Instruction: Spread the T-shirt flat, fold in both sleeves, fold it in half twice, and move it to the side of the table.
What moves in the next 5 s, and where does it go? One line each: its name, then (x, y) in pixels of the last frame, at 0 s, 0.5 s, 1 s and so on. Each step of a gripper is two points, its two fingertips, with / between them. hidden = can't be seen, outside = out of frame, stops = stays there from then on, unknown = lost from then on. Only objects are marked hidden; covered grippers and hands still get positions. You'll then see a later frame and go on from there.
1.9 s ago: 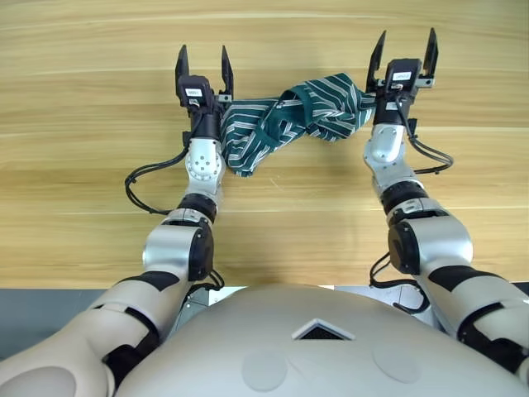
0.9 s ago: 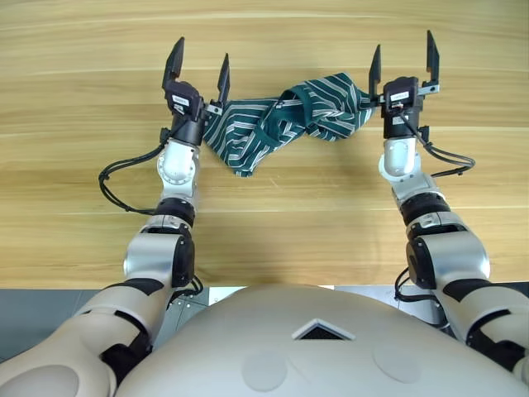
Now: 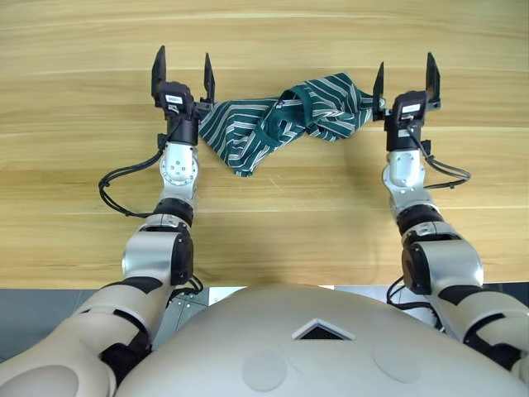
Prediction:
left gripper: (163, 45)/(207, 53) (165, 50)/(209, 58) (166, 53)/(210, 61) (170, 54)/(213, 63) (198, 108)/(232, 127) (224, 160)/(249, 187) (214, 148)/(239, 177) (209, 140)/(233, 171) (212, 136)/(234, 165) (214, 128)/(233, 153) (217, 121)/(232, 141)
right gripper: (383, 62)/(430, 52) (329, 115)/(369, 99) (322, 126)/(354, 107) (332, 131)/(345, 123) (331, 131)/(338, 126) (327, 129)/(334, 124) (326, 126)/(333, 121) stops

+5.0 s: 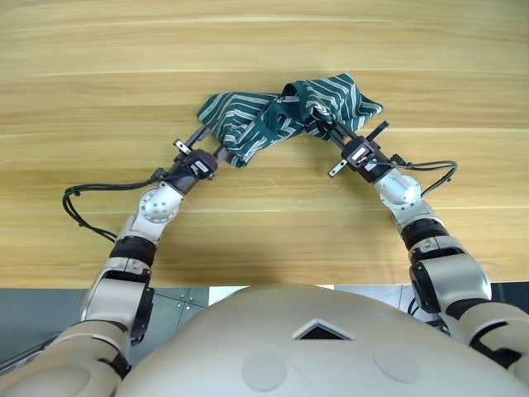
green striped T-shirt: (286, 114) (286, 113) (300, 116) (290, 80) (283, 23) (284, 68) (282, 116) (283, 122) (283, 120) (298, 143) (277, 131)
left gripper: (217, 121)/(232, 141) (211, 121)/(219, 129) (192, 96)/(200, 102) outside outside (189, 155)/(195, 160) (173, 161)/(182, 166) (145, 170)/(161, 178) (177, 108)/(200, 123) (146, 62)/(182, 84) (150, 19)/(181, 48)
right gripper: (325, 125)/(332, 120) (331, 123)/(339, 117) (410, 94)/(423, 89) outside outside (354, 180)/(358, 175) (362, 178)/(370, 168) (377, 174)/(390, 158) (290, 154)/(295, 142) (314, 189)/(318, 177) (266, 148)/(270, 136)

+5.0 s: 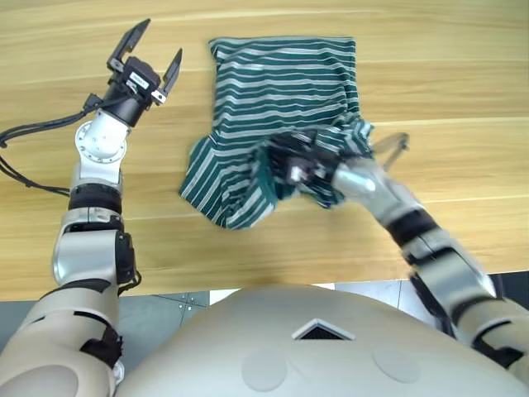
green striped T-shirt: (277, 131) (269, 125) (286, 139) (283, 145) (280, 151) stops
left gripper: (150, 19)/(181, 48) (183, 20)/(207, 52) (200, 80)/(222, 107) (215, 113)/(232, 138) (230, 145)/(242, 169) (236, 159)/(248, 182) (237, 157)/(249, 181) (236, 155)/(248, 179) (241, 149)/(256, 172) (57, 87)/(98, 108) (123, 161)/(138, 182)
right gripper: (266, 148)/(270, 136) (280, 160)/(283, 147) (336, 171)/(340, 160) (341, 101)/(350, 93) (345, 30)/(360, 27) (341, 38)/(352, 28) (334, 71)/(347, 59) (343, 67)/(362, 60) (361, 57)/(379, 42) (448, 142)/(467, 129) (411, 144)/(423, 131)

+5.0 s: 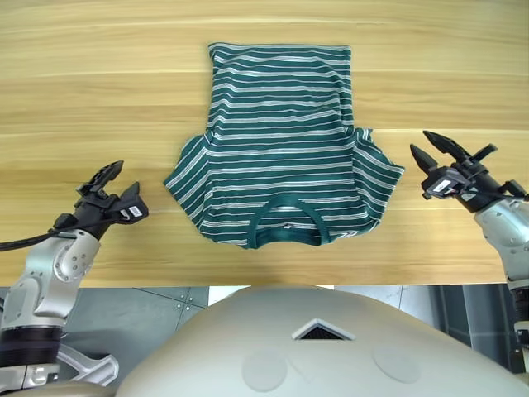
left gripper: (123, 161)/(138, 182) (182, 165)/(190, 189) (174, 152)/(181, 171) (184, 160)/(184, 166) (203, 160)/(202, 166) (217, 163)/(216, 168) (234, 163)/(241, 178) (231, 126)/(247, 147) (238, 121)/(254, 144) (242, 123)/(258, 145) (242, 124)/(258, 147)
right gripper: (411, 144)/(423, 131) (408, 138)/(421, 124) (411, 141)/(423, 127) (412, 141)/(424, 127) (411, 144)/(423, 130) (406, 148)/(419, 134) (404, 150)/(416, 135) (421, 193)/(431, 181) (399, 182)/(404, 168) (393, 168)/(395, 157) (387, 160)/(386, 153)

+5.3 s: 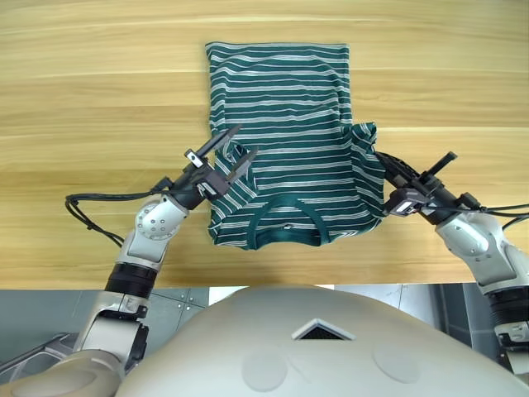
green striped T-shirt: (288, 150) (284, 148) (283, 147) (284, 148) (286, 150) (287, 150) (284, 148) (284, 142) (284, 141) (283, 148) (279, 141)
left gripper: (241, 125)/(258, 149) (245, 125)/(262, 146) (238, 121)/(255, 143) (235, 150)/(246, 171) (234, 187)/(236, 208) (229, 218)/(227, 235) (217, 218)/(217, 224) (214, 202)/(214, 208) (217, 199)/(216, 205) (221, 214)/(221, 220) (218, 184)/(220, 191)
right gripper: (376, 158)/(374, 151) (348, 167)/(346, 161) (323, 182)/(328, 166) (335, 188)/(342, 170) (355, 192)/(363, 174) (373, 196)/(380, 177) (373, 203)/(379, 184) (360, 225)/(362, 204) (354, 226)/(354, 211) (364, 217)/(363, 211) (366, 158)/(366, 151)

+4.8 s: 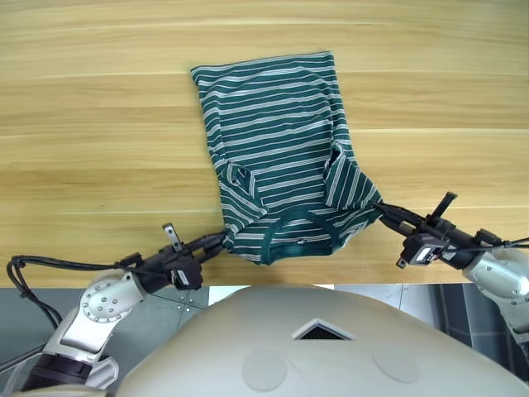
green striped T-shirt: (281, 159) (276, 115) (275, 100) (274, 92) (292, 111) (310, 130) (325, 146) (319, 151) (283, 135) (294, 135) (303, 135)
left gripper: (229, 234)/(229, 241) (201, 109)/(206, 117) (194, 73)/(202, 82) (192, 58)/(204, 69) (174, 42)/(201, 60) (156, 27)/(199, 51) (174, 0)/(226, 43) (298, 126)/(303, 175) (229, 110)/(256, 154) (228, 116)/(257, 159) (226, 121)/(257, 163)
right gripper: (374, 211)/(373, 204) (354, 78)/(355, 70) (346, 48)/(352, 31) (340, 43)/(353, 17) (354, 71)/(371, 44) (367, 99)/(388, 72) (380, 65)/(417, 31) (366, 65)/(390, 39) (360, 80)/(381, 56) (335, 127)/(348, 106) (315, 165)/(322, 146)

